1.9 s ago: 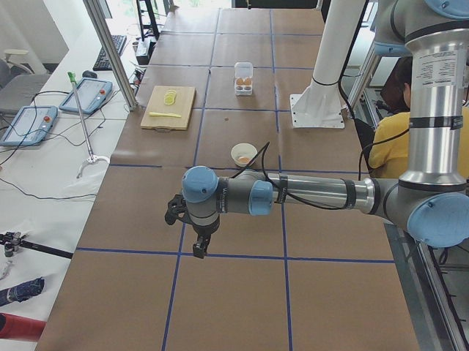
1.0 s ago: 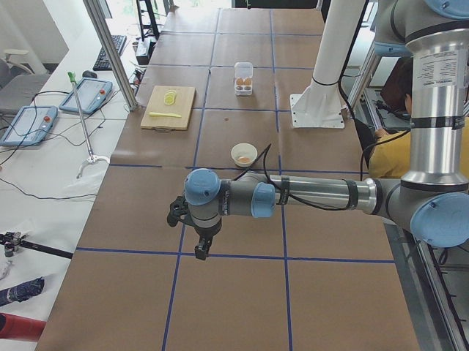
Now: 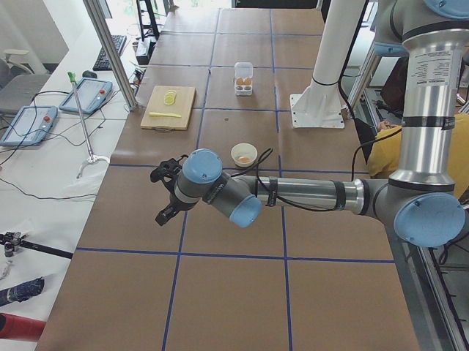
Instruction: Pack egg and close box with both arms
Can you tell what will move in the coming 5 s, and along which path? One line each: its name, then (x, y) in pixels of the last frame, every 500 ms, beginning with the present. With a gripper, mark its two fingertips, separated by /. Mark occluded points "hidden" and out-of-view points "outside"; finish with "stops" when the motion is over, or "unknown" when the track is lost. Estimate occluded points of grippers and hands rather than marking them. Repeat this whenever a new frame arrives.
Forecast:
robot's left gripper: (165, 221)/(186, 204) (159, 203)/(181, 189) (187, 178)/(204, 162) (210, 159)/(220, 142) (233, 151)/(236, 137) (239, 155)/(241, 142) (241, 157)/(243, 145) (242, 159)/(244, 147) (243, 162)/(245, 150) stops

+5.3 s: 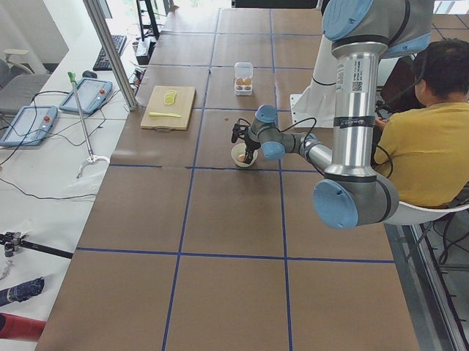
brown egg: (242, 158) (241, 157) (241, 155) (240, 152) (235, 146) (231, 139) (226, 129) (223, 107) (222, 91) (227, 88) (239, 82)
robot's left gripper: (245, 163)/(247, 152) (244, 162)/(247, 151) (244, 162)/(246, 151) (243, 160)/(245, 150) (243, 159)/(244, 150) (236, 153)/(239, 145) (227, 134)/(231, 127) (220, 105)/(226, 99) (220, 94)/(227, 90) (226, 87)/(234, 84) (238, 84)/(245, 82)

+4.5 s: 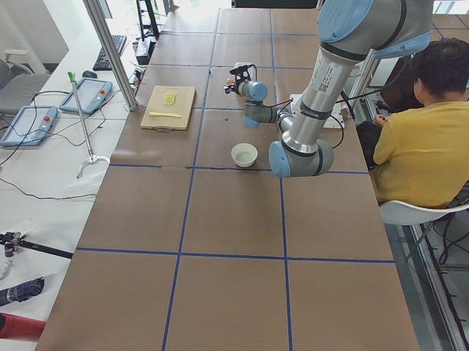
brown egg: (227, 88) (239, 82) (241, 82) (242, 83) (243, 83) hidden hidden hidden hidden hidden hidden
robot's left gripper: (226, 87)/(234, 84) (238, 84)/(245, 81) (241, 81)/(248, 79) (243, 81)/(249, 78) (242, 82)/(251, 78) (240, 78)/(251, 74) (235, 73)/(249, 66) (216, 93)/(229, 83) (186, 121)/(199, 110) (164, 179)/(181, 165) (178, 258)/(191, 234)

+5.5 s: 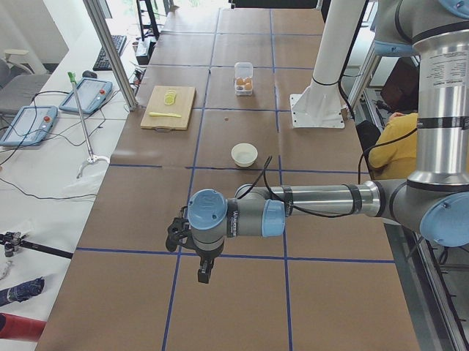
robot's left gripper: (207, 276)/(214, 247) (205, 271)/(212, 243) (203, 269)/(211, 241) (202, 267)/(210, 239) (202, 267)/(210, 239) (201, 266)/(210, 239) (201, 266)/(210, 238) (200, 265)/(209, 238) (199, 265)/(208, 237) (200, 266)/(209, 239) (202, 268)/(211, 241)
robot's right gripper: (233, 10)/(231, 5) (236, 27)/(236, 23) (243, 46)/(243, 45) (243, 62)/(243, 62) (242, 68)/(242, 68) (236, 63)/(236, 63) (228, 49)/(229, 46) (231, 26)/(229, 18) (241, 6)/outside (247, 6)/outside (246, 7)/(246, 0)

